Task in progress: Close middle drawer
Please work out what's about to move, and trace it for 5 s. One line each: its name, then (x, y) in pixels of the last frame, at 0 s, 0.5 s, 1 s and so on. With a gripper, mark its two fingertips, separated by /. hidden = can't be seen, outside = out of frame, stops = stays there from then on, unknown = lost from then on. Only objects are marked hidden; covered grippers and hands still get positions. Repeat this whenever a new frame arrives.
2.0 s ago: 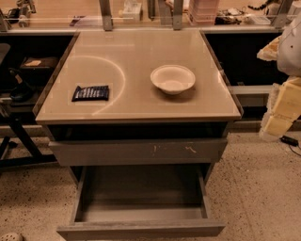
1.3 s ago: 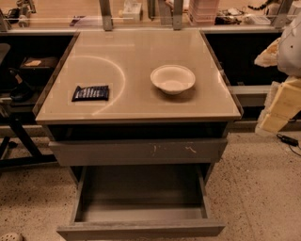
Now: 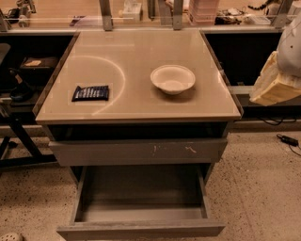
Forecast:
robot gripper: (251, 94)/(252, 100) (262, 123)/(262, 129) (262, 151)/(263, 157) (257, 178)/(258, 185) (253, 205)/(254, 212) (234, 233)/(236, 239) outside outside outside outside outside

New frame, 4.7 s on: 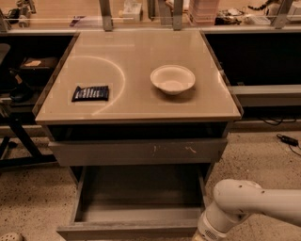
gray wooden drawer: (141, 200) (141, 200) (141, 200) (141, 200) (141, 198) (141, 193) (141, 188) stops
robot gripper: outside (187, 237)/(186, 239) (187, 237)/(186, 239) (188, 237)/(187, 239) (192, 229)/(188, 239) (197, 220)/(189, 239) (194, 224)/(188, 239) (190, 230)/(187, 239) (188, 228)/(186, 236) (186, 227)/(185, 232) (184, 221)/(184, 225)

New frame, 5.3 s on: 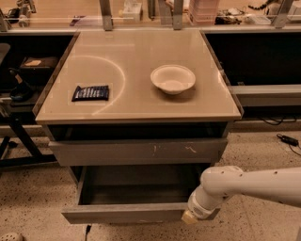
gray wooden drawer: (141, 187) (141, 182) (141, 181) (141, 180) (141, 179) (141, 171) (141, 168) stops
robot gripper: (183, 216)/(183, 219) (182, 211)/(182, 215) (182, 209)/(181, 213) (184, 205)/(181, 215) (188, 198)/(179, 222) (192, 190)/(177, 229) (191, 191)/(177, 228) (185, 199)/(179, 219) (182, 202)/(179, 212) (178, 202)/(178, 206) (176, 197)/(175, 201)

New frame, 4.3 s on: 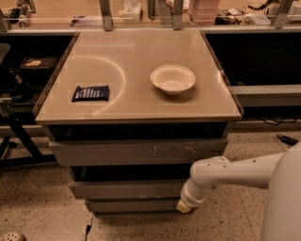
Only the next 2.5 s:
robot gripper: (179, 204)/(178, 208) (177, 199)/(176, 203) (175, 194)/(174, 198) (174, 191)/(173, 194) (176, 186)/(171, 199) (179, 181)/(170, 204)

